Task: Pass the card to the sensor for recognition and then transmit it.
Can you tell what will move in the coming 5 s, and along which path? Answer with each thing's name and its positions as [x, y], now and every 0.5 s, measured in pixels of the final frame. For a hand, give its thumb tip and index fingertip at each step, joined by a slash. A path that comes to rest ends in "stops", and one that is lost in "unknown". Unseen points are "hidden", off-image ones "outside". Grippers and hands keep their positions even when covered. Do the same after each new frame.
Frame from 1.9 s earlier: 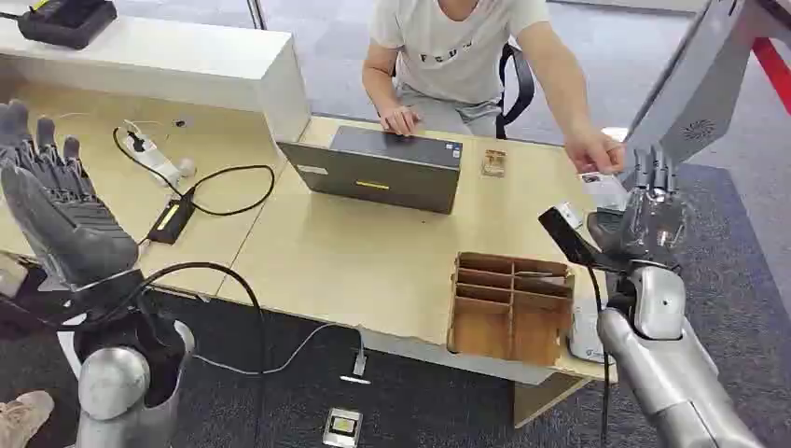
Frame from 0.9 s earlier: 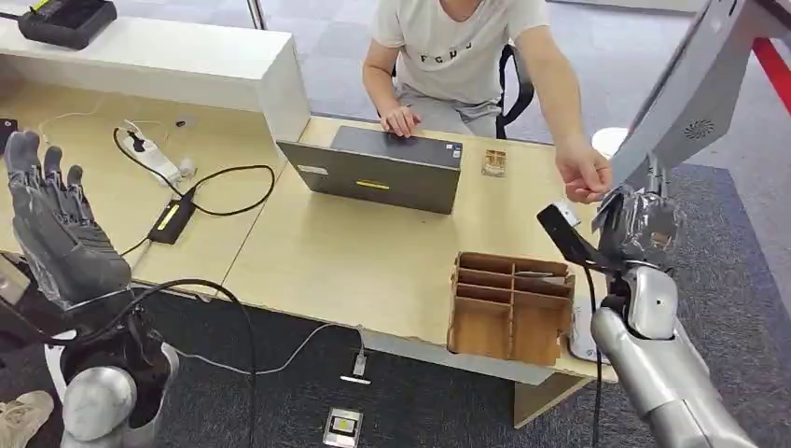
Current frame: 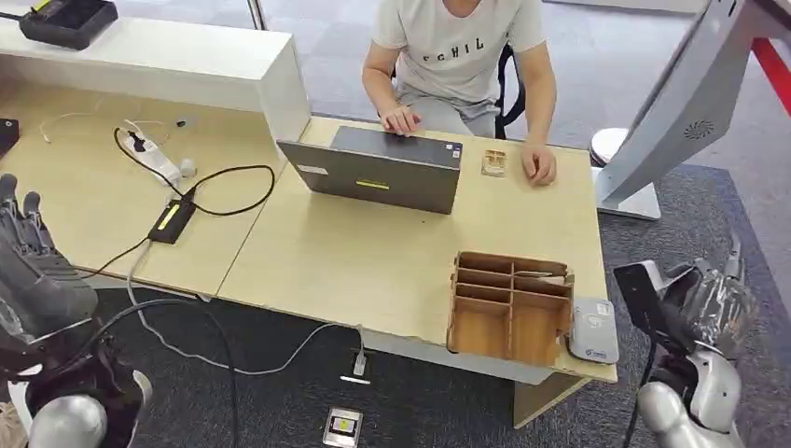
white printed card: hidden hidden hidden hidden hidden hidden [575, 170] [550, 173] [565, 173] [535, 136] [528, 154]
thin pale card: [538, 276] [538, 276] [538, 276] [515, 267] [495, 259] [487, 255] stops
wooden desk organizer: [510, 308] [510, 308] [510, 308] [485, 297] [463, 288] stops
left robot hand: [0, 257]/[6, 177] [0, 282]/[0, 199] outside outside outside outside outside outside outside outside outside
right robot hand: [674, 275]/[686, 265] [646, 309]/[658, 298] [585, 322]/[593, 309] [556, 307]/[559, 294] [546, 281]/[544, 268] [604, 213]/[607, 194] [580, 180]/[579, 163] [550, 176]/[550, 156] [566, 181]/[565, 160] [567, 179]/[613, 109] [578, 216]/[610, 145]
human hand on the right: [529, 173]/[534, 183] [528, 173]/[531, 184] [526, 172]/[530, 183] [526, 172]/[530, 183] [526, 168]/[530, 180] [525, 150]/[529, 165] [543, 148]/[556, 168] [527, 155]/[540, 168] [552, 157]/[562, 165] [539, 130]/[545, 137] [521, 167]/[537, 179]

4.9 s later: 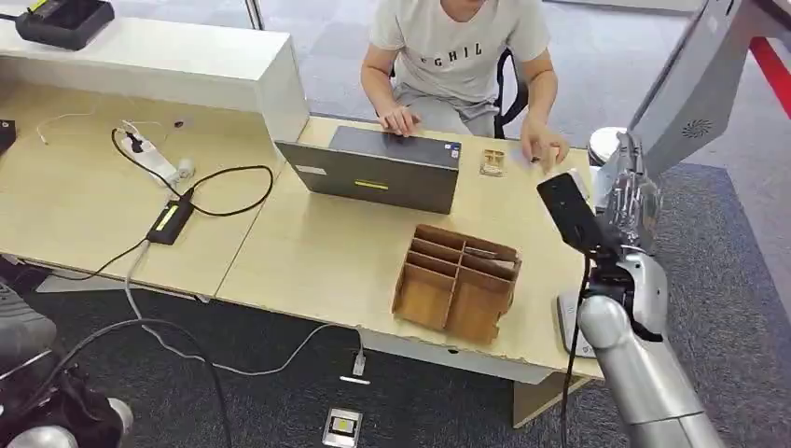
thin pale card: [487, 255] [499, 256] [514, 259] [529, 263] [530, 264] hidden [530, 264] stops
wooden desk organizer: [456, 283] [468, 285] [484, 289] [500, 294] stops
right robot hand: [591, 204]/[622, 135] [524, 261]/[562, 184] [482, 295]/[523, 212] [482, 280]/[519, 198] [481, 269]/[510, 197] [480, 278]/[506, 215] [508, 270]/[538, 210] [525, 276]/[552, 210] [526, 280]/[552, 219] [526, 284]/[552, 228] [524, 279]/[549, 223]
human hand on the right: [528, 157]/[545, 170] [495, 206]/[506, 214] [483, 239]/[493, 244] [498, 240]/[508, 246] [511, 202]/[519, 211] [518, 148]/[530, 165] [502, 138]/[522, 164] [514, 140]/[518, 158] stops

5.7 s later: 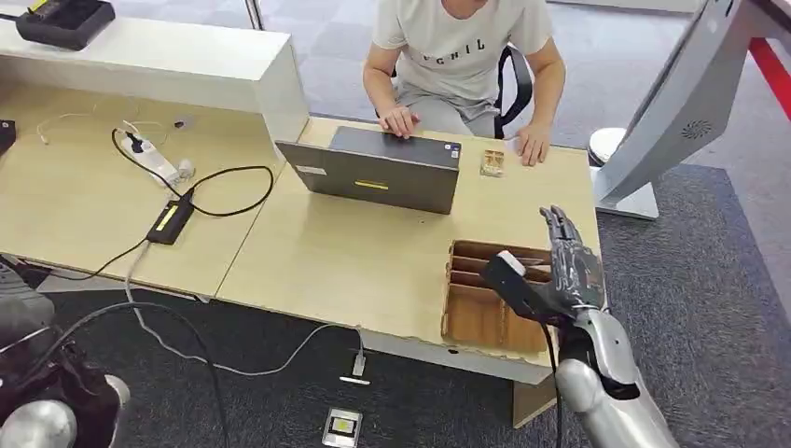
left robot hand: outside outside [0, 282]/[0, 203] [0, 270]/[0, 185] [0, 258]/[0, 179] [0, 251]/[0, 171] [0, 255]/[0, 175] [0, 268]/[0, 191] [0, 307]/[0, 229] outside outside
right robot hand: [519, 270]/[543, 209] [524, 275]/[548, 221] [527, 285]/[539, 251] [533, 285]/[539, 260] [537, 278]/[539, 263] [541, 262]/[538, 249] [548, 235]/[538, 235] [554, 216]/[544, 205] [541, 239]/[544, 166] [529, 292]/[570, 210] [534, 303]/[578, 222]

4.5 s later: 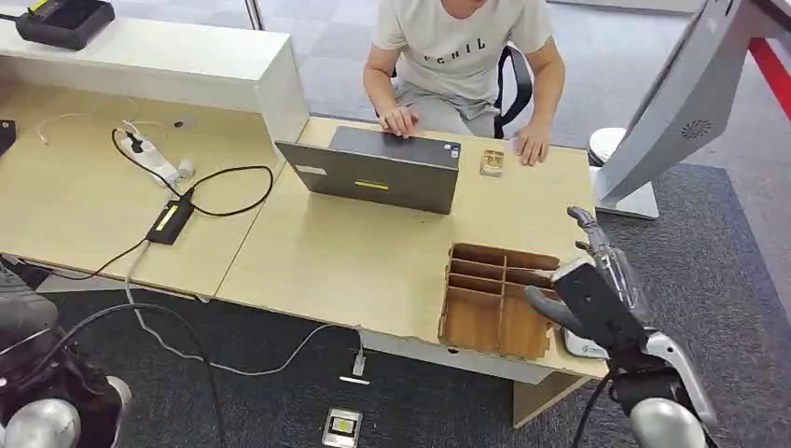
left robot hand: outside outside [0, 274]/[0, 234] [2, 257]/[0, 254] outside outside outside outside outside outside outside
right robot hand: [529, 292]/[570, 210] [534, 303]/[578, 222] [505, 294]/[537, 211] [480, 290]/[501, 209] [472, 290]/[480, 232] [479, 288]/[485, 238] [497, 285]/[507, 234] [514, 282]/[530, 229] [541, 280]/[545, 252] [525, 288]/[551, 228] [520, 287]/[545, 231]

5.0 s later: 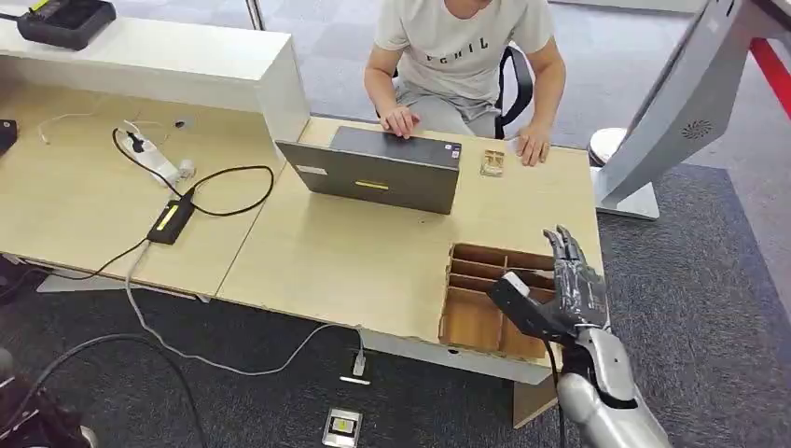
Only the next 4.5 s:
thin pale card: [531, 272] [528, 271] [523, 269] [549, 252] [576, 235] [581, 202] hidden [550, 151] [538, 139] [546, 142]
right robot hand: [520, 287]/[545, 231] [530, 277]/[529, 264] [528, 274]/[524, 262] [554, 257]/[549, 244] [581, 241]/[573, 225] [593, 204]/[587, 182] [593, 136]/[586, 115] [557, 149]/[549, 131] [552, 172]/[580, 112] [563, 194]/[603, 105]
human hand on the right: [513, 141]/[518, 157] [513, 141]/[518, 157] [510, 140]/[519, 157] [506, 139]/[520, 158] [502, 139]/[520, 160] [513, 125]/[531, 151] [530, 153]/[513, 179] [528, 141]/[541, 161] [523, 134]/[540, 145] [534, 136]/[546, 146]

